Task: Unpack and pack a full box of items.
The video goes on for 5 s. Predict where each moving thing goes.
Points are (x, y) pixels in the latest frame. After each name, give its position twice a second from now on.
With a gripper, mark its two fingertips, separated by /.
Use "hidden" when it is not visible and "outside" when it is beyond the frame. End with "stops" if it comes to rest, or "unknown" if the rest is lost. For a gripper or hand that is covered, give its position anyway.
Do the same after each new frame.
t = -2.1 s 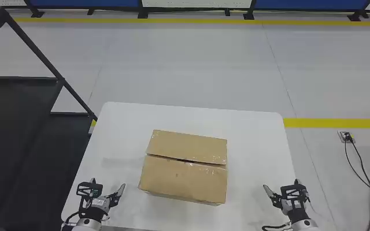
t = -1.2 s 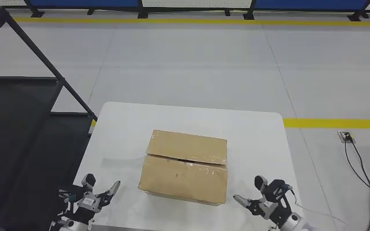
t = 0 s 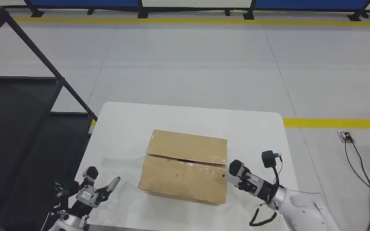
robot's left gripper: (91, 167)/(121, 179) (91, 167)/(121, 179) (106, 170)/(133, 191) (117, 177)/(144, 201) (123, 176)/(150, 198) (131, 178)/(157, 204) (129, 179)/(156, 203) (129, 178)/(156, 202) (131, 180)/(157, 205) (131, 180)/(158, 204) (125, 178)/(153, 200)
robot's right gripper: (224, 177)/(232, 164) (225, 194)/(221, 173) outside/(218, 206) (233, 221)/(220, 193) (228, 189)/(219, 182) (224, 153)/(223, 165) (225, 133)/(222, 143) (225, 133)/(222, 143) (213, 110)/(214, 124) (208, 105)/(217, 122) (209, 99)/(211, 113)

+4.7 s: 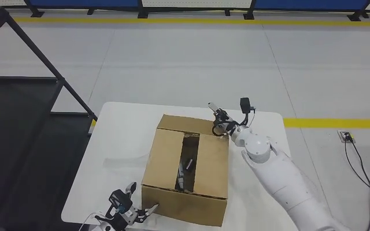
robot's left gripper: (133, 181)/(159, 206) (107, 174)/(137, 189) (114, 168)/(144, 179) (120, 170)/(149, 183) (121, 173)/(151, 187) (104, 176)/(135, 193) (113, 166)/(145, 180) (92, 166)/(122, 172) (81, 168)/(112, 170) (84, 170)/(116, 173) (73, 161)/(114, 170)
robot's right gripper: (209, 103)/(218, 120) (202, 108)/(206, 118) (189, 121)/(199, 129) (171, 140)/(186, 149) (167, 136)/(177, 147) (151, 129)/(160, 140) (137, 129)/(146, 141) (145, 132)/(150, 140) (172, 125)/(169, 134) (181, 136)/(172, 147) (194, 137)/(184, 143)

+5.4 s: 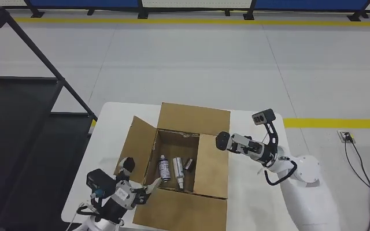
robot's left gripper: (127, 157)/(163, 180) (166, 152)/(193, 170) (179, 161)/(203, 178) (195, 164)/(214, 178) (208, 166)/(225, 186) (229, 166)/(251, 191) (242, 173)/(267, 196) (248, 166)/(275, 191) (198, 149)/(222, 183) (112, 162)/(125, 193) (85, 185)/(90, 210)
robot's right gripper: (235, 136)/(216, 138) (261, 143)/(238, 145) (270, 144)/(243, 145) (290, 145)/(258, 144) (325, 145)/(280, 140) (365, 153)/(311, 142) (360, 158)/(312, 148) (362, 153)/(313, 144) (319, 136)/(286, 129) (264, 142)/(249, 133) (201, 169)/(214, 148)

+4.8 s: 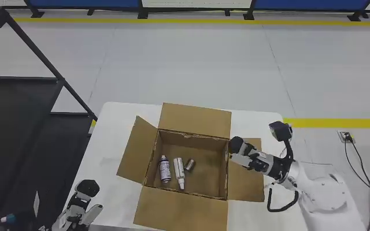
metal cylinder: (190, 165) (190, 165) (190, 165) (190, 165) (190, 165) (188, 164) (194, 165) (228, 170) (262, 176) (281, 180) (282, 182)
robot's left gripper: (92, 180)/(100, 209) (81, 186)/(82, 212) (83, 186)/(83, 212) (83, 183)/(83, 207) (78, 183)/(77, 205) (82, 182)/(83, 202) (92, 181)/(95, 202) (104, 181)/(109, 202) (122, 180)/(131, 202) (126, 180)/(135, 202) (129, 178)/(139, 200)
robot's right gripper: (232, 158)/(231, 142) (179, 174)/(203, 153) (180, 167)/(206, 150) (181, 174)/(201, 150) (185, 174)/(201, 152) (187, 164)/(193, 156) (185, 164)/(193, 156) (230, 156)/(241, 150) (280, 177)/(292, 177) (275, 181)/(286, 180) (276, 187)/(284, 183)

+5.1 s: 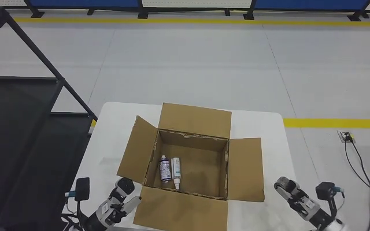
metal cylinder: (282, 183) (282, 170) (250, 168) (218, 166) (197, 160) (182, 157) (185, 162) (185, 163) (183, 161) (183, 161) (186, 163)
robot's left gripper: (129, 179)/(140, 200) (128, 182)/(140, 205) (115, 184)/(124, 205) (97, 184)/(104, 203) (91, 190)/(95, 209) (101, 188)/(107, 206) (99, 189)/(105, 207) (98, 189)/(104, 208) (99, 190)/(105, 209) (97, 189)/(103, 207) (97, 188)/(103, 206)
robot's right gripper: (278, 187)/(284, 183) (282, 175)/(281, 170) (260, 169)/(259, 165) (215, 169)/(218, 167) (179, 156)/(186, 160) (180, 154)/(187, 158) (184, 162)/(193, 165) (183, 164)/(196, 167) (177, 156)/(202, 165) (176, 157)/(202, 164) (182, 164)/(207, 144)

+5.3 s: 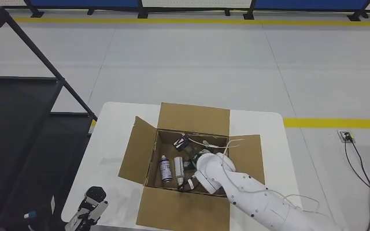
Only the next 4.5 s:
metal cylinder: (187, 165) (187, 165) hidden hidden hidden (182, 151) (190, 154) (203, 157) (245, 153) (270, 153)
robot's left gripper: (99, 187)/(106, 204) (103, 187)/(111, 204) (82, 187)/(88, 200) (77, 187)/(80, 200) (75, 186)/(79, 200) (85, 182)/(91, 197) (91, 182)/(98, 196) (97, 184)/(103, 198) (110, 182)/(120, 197) (118, 179)/(129, 194)
robot's right gripper: (185, 164)/(209, 143) (192, 175)/(202, 144) (185, 177)/(192, 149) (185, 174)/(189, 154) (185, 166)/(187, 159) (178, 152)/(181, 146) (189, 160)/(191, 153) (190, 162)/(193, 155) (239, 152)/(243, 145) (265, 150)/(269, 145)

